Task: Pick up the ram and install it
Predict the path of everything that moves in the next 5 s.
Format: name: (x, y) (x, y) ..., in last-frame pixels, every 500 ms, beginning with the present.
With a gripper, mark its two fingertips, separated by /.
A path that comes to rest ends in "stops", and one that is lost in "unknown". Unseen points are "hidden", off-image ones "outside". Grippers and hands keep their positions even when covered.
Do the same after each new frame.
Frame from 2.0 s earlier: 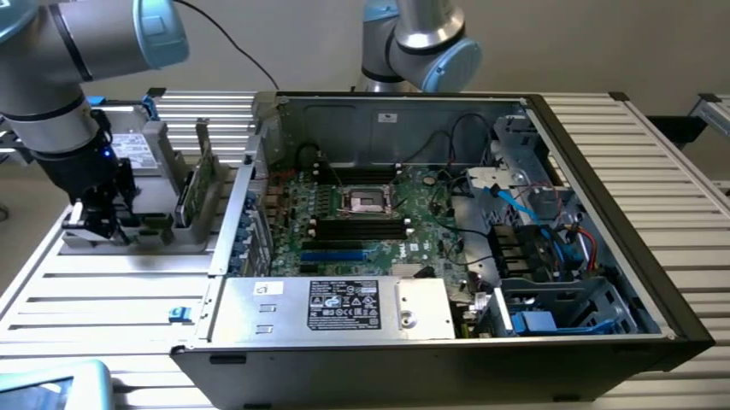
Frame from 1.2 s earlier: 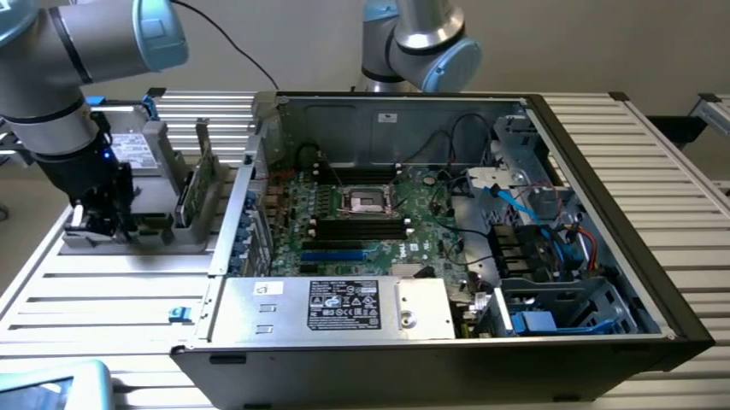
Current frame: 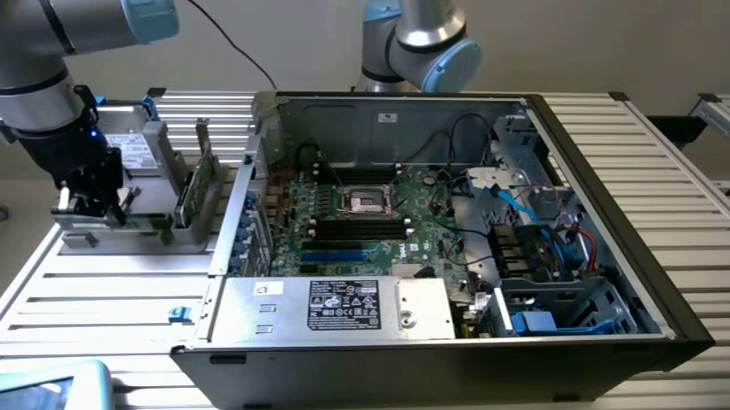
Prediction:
green RAM stick: (103, 223) (98, 215) (93, 207) (88, 199) (86, 193) (85, 188) (86, 187) (89, 183) (91, 178) (94, 173) (94, 167)
gripper: (117, 222)/(116, 224) (111, 213)/(110, 215) (108, 206)/(107, 208) (103, 197)/(101, 199) (98, 188)/(97, 190) (101, 185)/(100, 187) (102, 184)/(101, 186) (103, 181)/(102, 183) (107, 174)/(105, 176) (110, 171)/(108, 173) (111, 167)/(110, 168)

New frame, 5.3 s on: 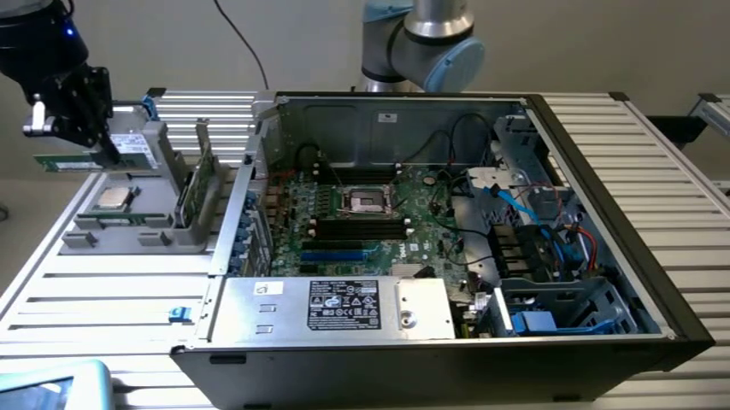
green RAM stick: (94, 163) (99, 159) (104, 155) (109, 150) (112, 143) (117, 141) (124, 136) (136, 130) (148, 123) (160, 116) (180, 116)
gripper: (109, 159)/(108, 161) (112, 155)/(111, 157) (120, 152)/(119, 154) (127, 146)/(126, 148) (128, 140)/(127, 142) (134, 138)/(133, 139) (141, 132)/(139, 134) (146, 122)/(145, 124) (161, 114)/(160, 116) (180, 112)/(179, 114) (200, 113)/(199, 115)

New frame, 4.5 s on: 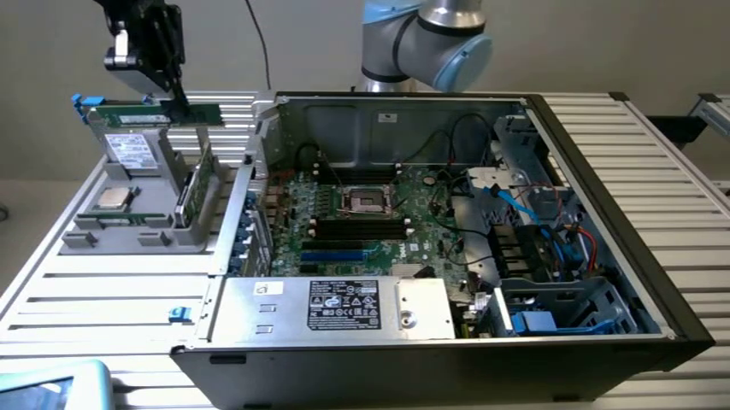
green RAM stick: (160, 116) (180, 116) (201, 117) (222, 117) (242, 118) (263, 119) (283, 120) (303, 120) (320, 119) (337, 119) (345, 118)
gripper: (180, 112)/(179, 114) (200, 113)/(199, 115) (220, 114)/(220, 115) (241, 114)/(240, 116) (261, 115)/(261, 117) (282, 115)/(282, 117) (303, 116)/(302, 117) (323, 116)/(323, 118) (342, 116)/(342, 117) (356, 114)/(356, 116) (369, 115)/(370, 117)

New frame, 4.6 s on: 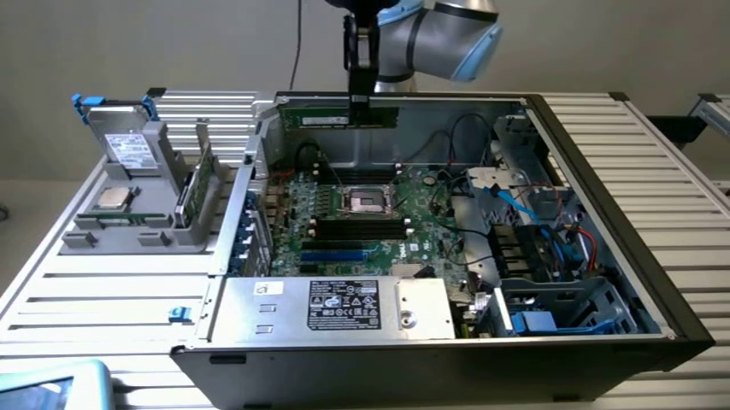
green RAM stick: (340, 118) (346, 118) (353, 118) (358, 118) (358, 118) (358, 121) (358, 125) (359, 131) (359, 137) (359, 143) (359, 146)
gripper: (359, 115)/(359, 116) (371, 115)/(372, 117) (374, 115)/(374, 117) (374, 115)/(374, 117) (374, 115)/(374, 117) (374, 117)/(374, 119) (375, 123)/(375, 124) (375, 129)/(375, 130) (375, 135)/(375, 136) (374, 141)/(374, 142) (374, 146)/(375, 148)

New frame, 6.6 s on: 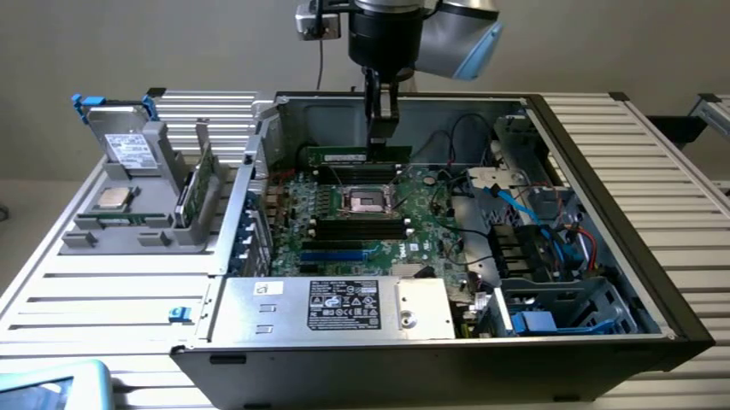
green RAM stick: (359, 156) (360, 159) (360, 163) (360, 166) (361, 170) (361, 174) (361, 179) (361, 184) (362, 188) (362, 192) (362, 196)
gripper: (375, 152)/(375, 154) (375, 153)/(375, 155) (375, 158)/(375, 160) (374, 163)/(375, 164) (375, 167)/(375, 169) (375, 173)/(376, 174) (375, 179)/(375, 180) (375, 185)/(375, 186) (375, 185)/(375, 187) stops

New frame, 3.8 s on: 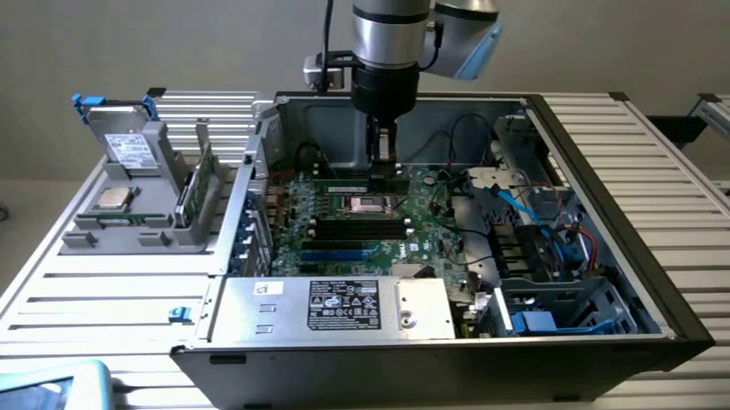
green RAM stick: (362, 187) (362, 191) (362, 194) (362, 198) (363, 202) (363, 206) (364, 210) (364, 213) stops
gripper: (375, 185)/(375, 187) (375, 186)/(375, 187) (375, 189)/(375, 190) (375, 195)/(375, 196) (376, 199)/(376, 201) (377, 203)/(377, 205) (376, 207)/(377, 209) (376, 210)/(377, 212) stops

